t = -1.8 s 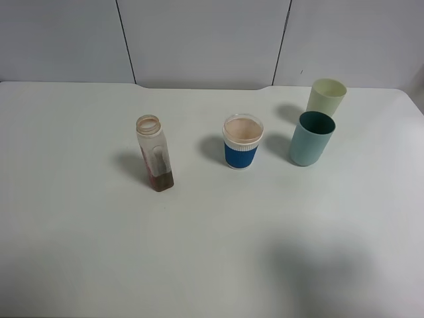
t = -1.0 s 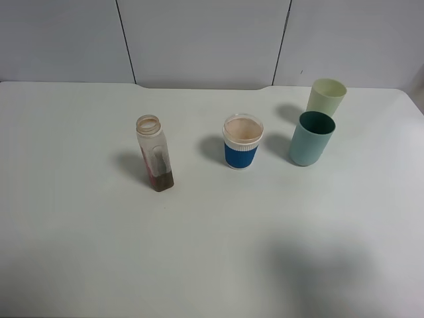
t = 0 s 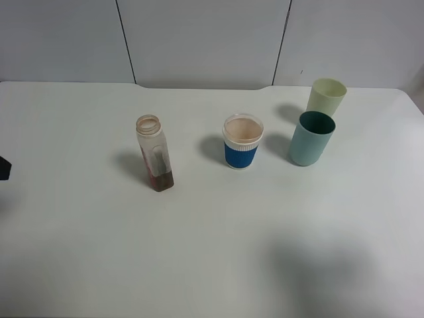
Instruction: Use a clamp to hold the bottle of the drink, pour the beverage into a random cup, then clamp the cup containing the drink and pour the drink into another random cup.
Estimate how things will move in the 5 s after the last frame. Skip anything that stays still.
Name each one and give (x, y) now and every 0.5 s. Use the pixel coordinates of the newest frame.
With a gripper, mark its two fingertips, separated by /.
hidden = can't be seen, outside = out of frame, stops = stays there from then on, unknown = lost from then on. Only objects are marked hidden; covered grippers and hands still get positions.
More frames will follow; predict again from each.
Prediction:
left gripper: (9, 176)/(1, 162) (53, 194)/(40, 168) (100, 206)/(84, 180) (147, 215)/(129, 193) (164, 211)/(139, 190) (174, 204)/(141, 184) (187, 197)/(143, 180) (191, 186)/(139, 176) (186, 174)/(135, 168) (180, 158)/(129, 158) (171, 152)/(135, 153)

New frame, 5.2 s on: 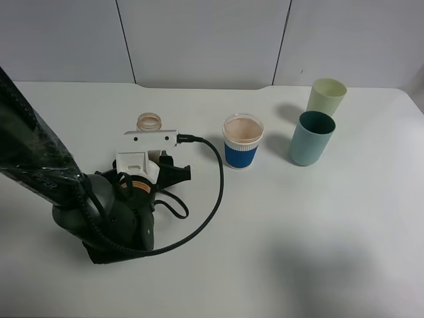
clear plastic drink bottle: (154, 152) (158, 152) (155, 131) (172, 106) (184, 97) (194, 92) (200, 93) (200, 91) (195, 90) (192, 89) (191, 86)
left gripper: (166, 153)/(142, 154) (170, 154)/(145, 154) (167, 141)/(142, 133) (178, 120)/(155, 94) (184, 112)/(169, 79) (188, 107)/(184, 70) (192, 109)/(195, 71) (190, 107)/(198, 69) (186, 106)/(193, 68) (183, 105)/(191, 68) (181, 101)/(192, 65)

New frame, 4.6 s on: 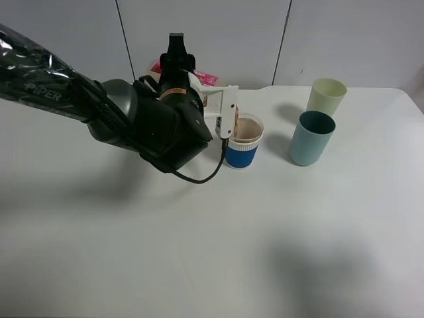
clear plastic drink bottle: (192, 88) (191, 85) (193, 81) (196, 77) (202, 77) (208, 77) (208, 75) (143, 57) (92, 73) (68, 92) (76, 117)
left gripper: (183, 104)/(191, 67) (181, 100)/(192, 64) (181, 96)/(196, 61) (184, 92)/(202, 58) (196, 93)/(199, 59) (208, 94)/(196, 61) (215, 93)/(188, 62) (164, 71)/(127, 61) (119, 85)/(79, 77) (97, 103)/(57, 96) (102, 127)/(65, 120)

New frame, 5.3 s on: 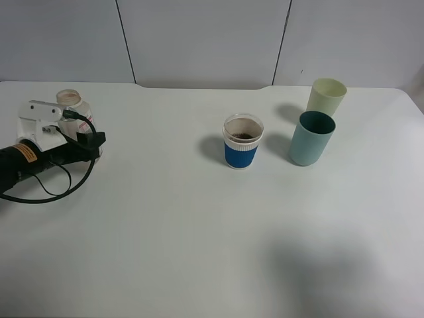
left gripper: (105, 137)/(69, 129) (107, 139)/(71, 131) (107, 138)/(64, 127) (95, 140)/(46, 130) (57, 121)/(15, 118) outside outside outside outside outside outside

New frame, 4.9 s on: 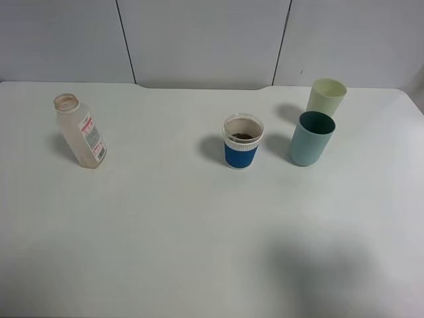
right gripper: outside outside outside outside outside outside (358, 86)/(366, 77) (307, 103)/(320, 90) (278, 129)/(295, 115) (267, 156)/(286, 142) (255, 178)/(276, 164)

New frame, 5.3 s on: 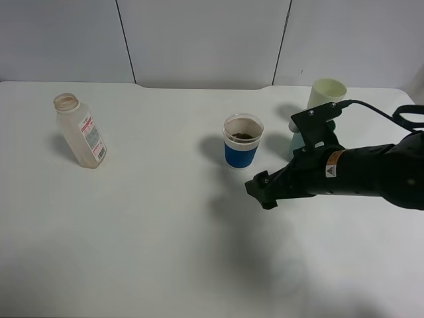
cup with blue sleeve: (242, 142) (242, 142) (242, 142) (242, 142) (242, 142) (242, 141) (242, 141) (252, 124) (268, 94) (312, 58) (353, 58)
right gripper: (246, 188)/(270, 174) (243, 173)/(278, 159) (240, 164)/(278, 148) (234, 163)/(277, 149) (227, 159)/(269, 145) (223, 152)/(260, 140) (226, 150)/(257, 140) (234, 132)/(267, 123) (248, 103)/(282, 95) (288, 68)/(322, 62) (329, 65)/(364, 60)

